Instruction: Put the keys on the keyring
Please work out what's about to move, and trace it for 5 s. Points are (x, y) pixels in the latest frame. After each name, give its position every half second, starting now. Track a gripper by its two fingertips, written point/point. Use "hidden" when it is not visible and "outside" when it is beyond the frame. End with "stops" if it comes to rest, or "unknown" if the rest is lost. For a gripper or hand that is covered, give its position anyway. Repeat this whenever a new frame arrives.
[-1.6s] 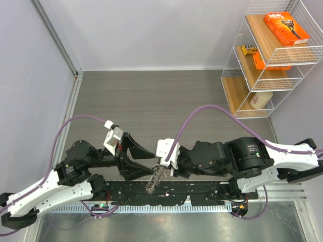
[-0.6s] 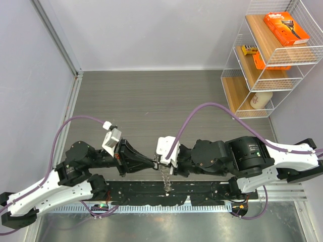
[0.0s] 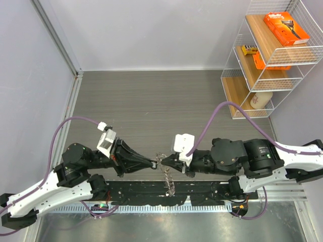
metal hoop with keyrings: (166, 174) (163, 174) (161, 173) (159, 174) (159, 178) (156, 179) (154, 183) (153, 190) stops
yellow-tagged key: hidden hidden hidden (155, 177) (149, 184) (146, 190) hidden hidden hidden hidden (140, 191)
robot's left gripper: (153, 162)/(153, 162) (152, 162)/(152, 162) (152, 163)/(152, 163) (151, 163)/(151, 163) (150, 166)/(150, 166) (149, 167)/(149, 167) (145, 175)/(145, 175) (145, 177)/(145, 177) (145, 177)/(145, 177) (144, 177)/(144, 177) (142, 178)/(142, 178)
robot's right gripper: (162, 162)/(162, 161) (159, 159)/(159, 159) (158, 157)/(158, 157) (156, 155)/(156, 155) (164, 149)/(164, 149) (170, 159)/(172, 150) (166, 180)/(165, 163) (163, 185)/(161, 168) (156, 188)/(153, 174) (151, 187)/(149, 175) (146, 186)/(145, 178)

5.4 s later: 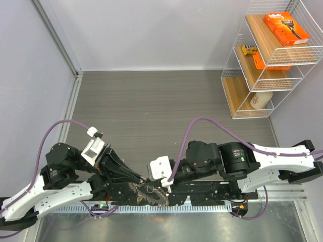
metal hoop with keyrings: (149, 193) (148, 185) (148, 180) (149, 179) (151, 179) (153, 178) (153, 181) (150, 190) (153, 192) (151, 193) (167, 190)
yellow-tagged key: (139, 199) hidden hidden (155, 181) hidden hidden hidden hidden hidden (144, 195) (161, 199)
green-tagged key: hidden (146, 168) hidden hidden hidden hidden hidden hidden hidden (149, 174) (151, 173)
robot's left gripper: (140, 179)/(140, 179) (132, 176)/(132, 176) (136, 171)/(136, 171) (141, 167)/(141, 167) (141, 160)/(140, 172) (136, 151)/(134, 172) (140, 145)/(137, 171) (152, 161)/(140, 189) (155, 165)/(141, 192) (161, 170)/(147, 192) (155, 183)/(154, 185)
robot's right gripper: (145, 183)/(144, 182) (145, 178)/(144, 178) (146, 174)/(146, 173) (146, 168)/(146, 167) (150, 165)/(150, 165) (152, 162)/(152, 161) (149, 171)/(149, 171) (150, 180)/(150, 180) stops

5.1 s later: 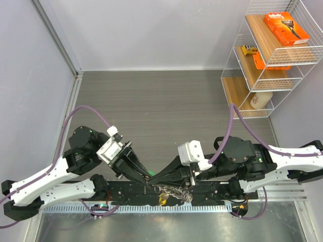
metal hoop with keyrings: (169, 190) (171, 186) (165, 191) (162, 198) (160, 201) (158, 205) (159, 205) (159, 206) (159, 205) (158, 201) (157, 197)
yellow-tagged key: (163, 200) (168, 196) (167, 200) (160, 203) (153, 203) hidden hidden hidden hidden (150, 203) hidden
robot's left gripper: (154, 184)/(154, 184) (156, 183)/(156, 184) (152, 187)/(152, 188) (152, 192)/(152, 193) (153, 197)/(152, 197) (155, 201)/(155, 201) (158, 201)/(158, 202) (158, 201)/(158, 201) (156, 201)/(155, 202) (154, 198)/(154, 198) (154, 195)/(153, 195)
robot's right gripper: (149, 181)/(149, 181) (156, 177)/(156, 176) (171, 172)/(170, 158) (163, 183)/(160, 169) (161, 191)/(158, 179) (165, 195)/(161, 184) (163, 196)/(160, 186) (163, 197)/(160, 191) (160, 195)/(160, 195) (160, 194)/(160, 194) (159, 189)/(159, 189)

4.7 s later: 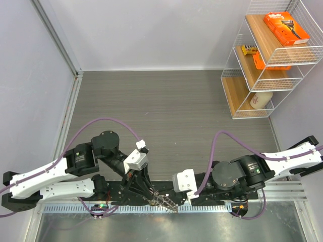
metal hoop with keyrings: (158, 199) (155, 196) (153, 194) (150, 192) (150, 183) hidden hidden (143, 160) (149, 169) (153, 183) (156, 200)
yellow-tagged key: (150, 203) hidden hidden hidden hidden hidden hidden (132, 171) (135, 175) hidden hidden
green-tagged key: hidden hidden hidden hidden hidden hidden hidden hidden (146, 177) (145, 186) hidden
robot's left gripper: (154, 196)/(153, 197) (154, 192)/(154, 193) (154, 191)/(154, 192) (153, 188)/(153, 189) (154, 185)/(153, 186) (151, 175)/(151, 175) (151, 173)/(151, 174) (161, 163)/(161, 163) (157, 169)/(157, 169) (160, 185)/(159, 185) (154, 207)/(154, 208)
robot's right gripper: (159, 191)/(159, 191) (160, 189)/(160, 189) (162, 189)/(162, 189) (165, 190)/(165, 190) (167, 190)/(168, 180) (170, 189)/(170, 180) (178, 184)/(179, 175) (180, 179)/(182, 171) (182, 178)/(184, 170) (176, 187)/(177, 176) (168, 206)/(165, 190)

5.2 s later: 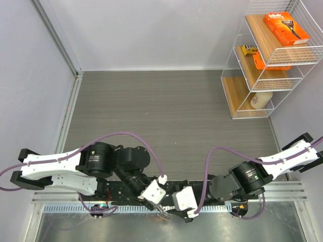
metal hoop with keyrings: (156, 205) (158, 205) (157, 203) (157, 203) (157, 204) (157, 204) (160, 200) (160, 199) (160, 198) (160, 197) (162, 195)
robot's left gripper: (153, 208)/(153, 209) (153, 209)/(153, 210) (152, 207)/(151, 207) (152, 207)/(152, 208) (150, 206)/(150, 207) (151, 205)/(150, 206) (154, 203)/(153, 203) (154, 201)/(153, 202) (153, 199)/(153, 200) (153, 200)/(152, 201) (156, 200)/(155, 201)
robot's right gripper: (167, 211)/(163, 195) (160, 214)/(156, 200) (157, 214)/(154, 204) (156, 212)/(154, 206) (154, 214)/(153, 210) (155, 217)/(153, 213) (160, 211)/(157, 200) (159, 209)/(156, 198) (157, 208)/(155, 199) (157, 203)/(156, 199) (160, 201)/(160, 200)

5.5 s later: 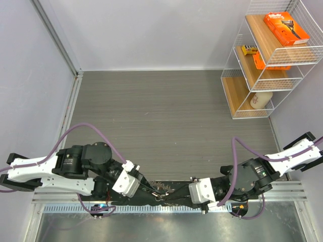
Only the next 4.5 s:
metal hoop with keyrings: (164, 194) (163, 196) (163, 198) (161, 201) (159, 203) (157, 197) (154, 191) (154, 187) (153, 190) (155, 192)
robot's left gripper: (158, 198)/(157, 199) (158, 199)/(158, 200) (155, 203)/(154, 204) (151, 206)/(150, 206) (148, 208)/(148, 209) (148, 207)/(147, 207) (148, 193)/(148, 193) (149, 184)/(149, 185) (146, 193)/(146, 194) (148, 197)/(148, 198)
robot's right gripper: (162, 199)/(162, 198) (162, 198)/(162, 197) (157, 200)/(157, 199) (153, 202)/(153, 199) (152, 199)/(151, 193) (150, 197)/(149, 190) (146, 183)/(148, 177) (147, 174)/(149, 169) (145, 182)/(145, 180) (150, 186)/(150, 185)

